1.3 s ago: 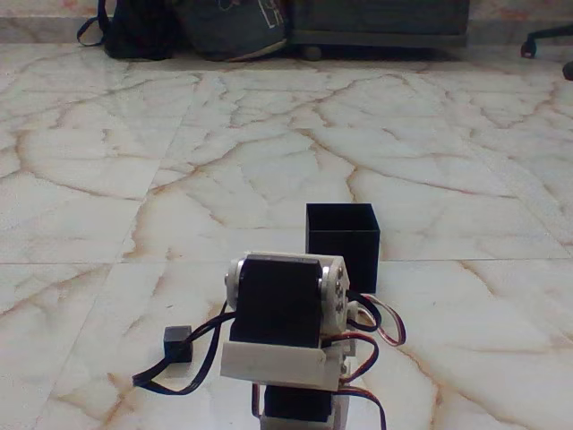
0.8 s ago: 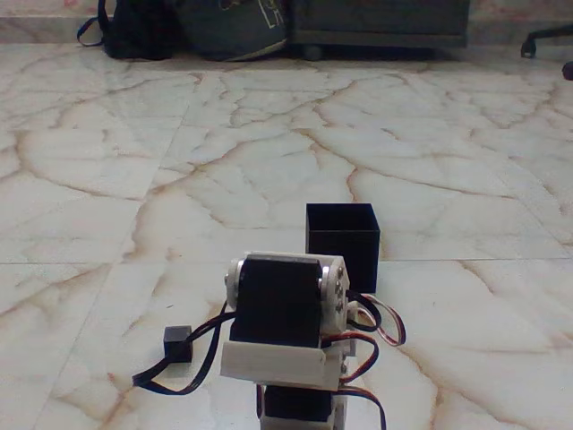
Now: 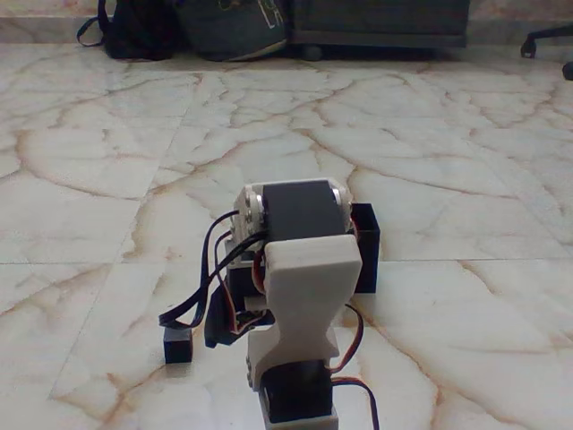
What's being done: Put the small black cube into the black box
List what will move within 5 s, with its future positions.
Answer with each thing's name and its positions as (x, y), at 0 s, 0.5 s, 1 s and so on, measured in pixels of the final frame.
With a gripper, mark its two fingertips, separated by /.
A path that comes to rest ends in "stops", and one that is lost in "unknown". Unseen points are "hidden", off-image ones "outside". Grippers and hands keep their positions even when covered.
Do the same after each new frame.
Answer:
gripper: (270, 352)/(256, 353) (208, 339)/(196, 337) (203, 356)/(192, 353) (202, 363)/(197, 361) (241, 318)/(237, 317) (340, 212)/(336, 211) (362, 201)/(358, 201) (340, 171)/(334, 170) (336, 220)/(329, 219) (333, 295)/(325, 294) (331, 410)/(324, 409)

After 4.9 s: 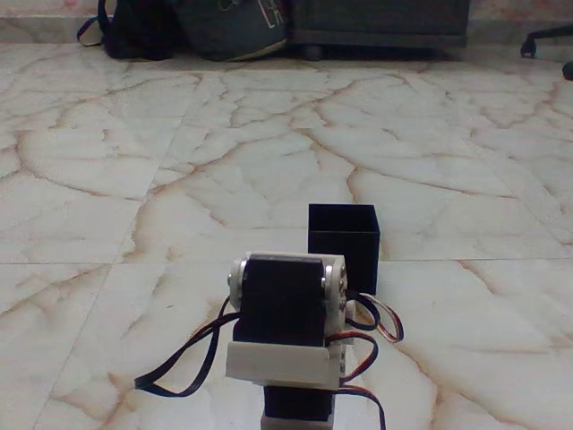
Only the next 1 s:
gripper: (332, 379)/(325, 378) outside outside

